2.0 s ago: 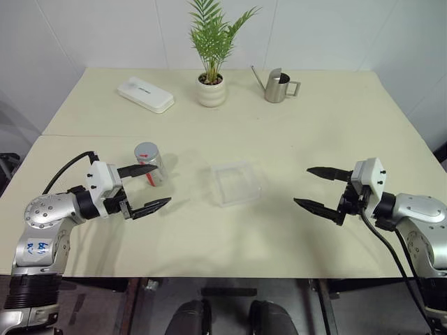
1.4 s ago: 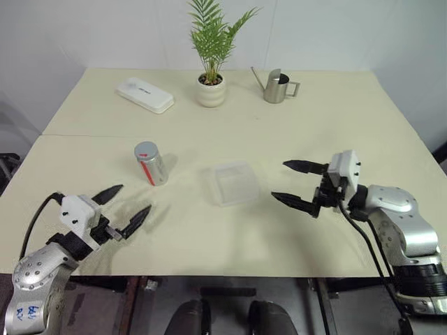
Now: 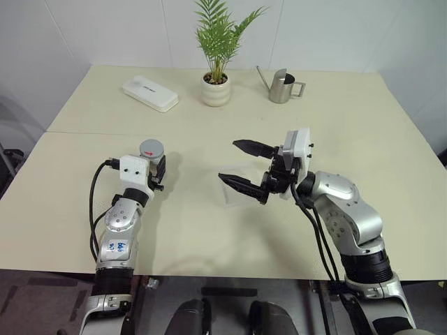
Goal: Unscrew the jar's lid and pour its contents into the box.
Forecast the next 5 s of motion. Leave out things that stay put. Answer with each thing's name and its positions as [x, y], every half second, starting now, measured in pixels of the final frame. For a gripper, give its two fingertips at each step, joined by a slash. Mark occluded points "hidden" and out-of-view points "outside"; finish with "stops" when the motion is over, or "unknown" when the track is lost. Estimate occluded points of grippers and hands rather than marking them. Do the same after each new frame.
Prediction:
silver jar with red stripe: [154, 164] [168, 169] [193, 177] [194, 176] [209, 175] [221, 179] [225, 172] [226, 172] [221, 171] [221, 172] [225, 170]
grey lid with red arrow: [152, 149] [166, 154] [190, 162] [191, 159] [207, 158] [219, 163] [223, 155] [225, 154] [220, 154] [220, 155] [224, 153]
left gripper: [138, 155]/[165, 155] [165, 156]/[183, 168] [187, 165]/[202, 181] [189, 163]/[205, 179] [212, 161]/[222, 180] [225, 165]/[233, 186] [226, 156]/[233, 179] [227, 156]/[235, 179] stops
right gripper: [233, 142]/[218, 174] [210, 133]/[193, 164] [186, 142]/[171, 173] [186, 144]/[175, 165] [196, 143]/[197, 170] [200, 142]/[204, 181] [203, 131]/[196, 169] [209, 131]/[201, 166] [272, 120]/[258, 149] [229, 124]/[219, 159] [207, 129]/[197, 164]

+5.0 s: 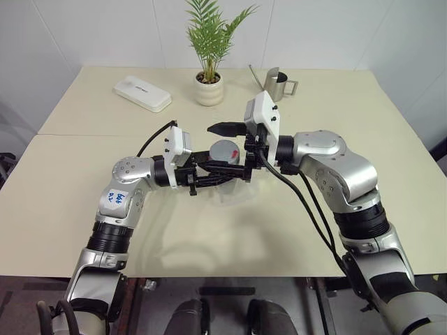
silver jar with red stripe: [225, 170] [224, 167] [222, 169] [222, 169] [222, 169] [221, 169] [211, 170] [209, 163] [206, 147] [210, 124] [232, 129]
grey lid with red arrow: [224, 153] [223, 149] [221, 151] [221, 151] [221, 151] [227, 124] [305, 157] [322, 198] [321, 202] [325, 206] hidden
left gripper: [228, 154]/[235, 176] [226, 151]/[235, 172] [226, 154]/[234, 173] [226, 154]/[234, 173] [226, 154]/[234, 174] [225, 154]/[233, 173] [214, 156]/[223, 175] [212, 150]/[222, 168] [211, 138]/[219, 150] [215, 127]/[222, 116] [240, 137]/[246, 130]
right gripper: [207, 129]/[197, 164] [228, 129]/[221, 163] [256, 122]/[247, 154] [219, 125]/[211, 160] [209, 133]/[200, 166] [210, 112]/[204, 131] [298, 144]/[285, 157] [316, 179]/[300, 193] [303, 155]/[287, 180] [293, 163]/[277, 188] [288, 164]/[270, 186]

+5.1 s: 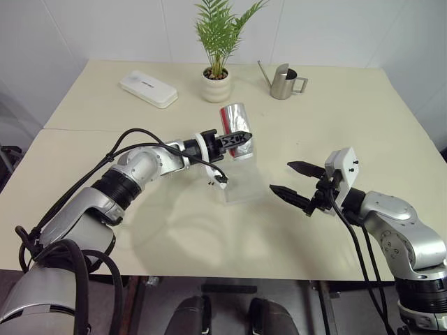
silver jar with red stripe: [237, 131] [232, 133] [196, 131] [199, 152] [208, 120] [224, 123] [195, 123] [135, 135] [105, 147] [105, 151] [105, 151]
oblong brown pellet: hidden hidden hidden hidden hidden [229, 164] [222, 175] [219, 175] stops
small tapered brown pellet: hidden hidden hidden hidden hidden [235, 185] [235, 197] stops
left gripper: [247, 140]/[252, 135] [242, 140]/[247, 135] [192, 121]/[209, 136] [203, 140]/[210, 152] [216, 126]/[219, 114] [236, 131]/[241, 126] [202, 127]/[209, 122] [129, 132]/[146, 130] [89, 140]/[117, 139] [95, 146]/[129, 151] [121, 153]/[146, 170]
right gripper: [287, 163]/[269, 186] [286, 162]/[268, 184] [286, 164]/[268, 186] [284, 165]/[267, 187] [284, 164]/[266, 187] [282, 163]/[264, 186] [279, 163]/[263, 187] [276, 164]/[263, 191] [272, 164]/[259, 192] [274, 165]/[262, 195] [288, 167]/[277, 198]

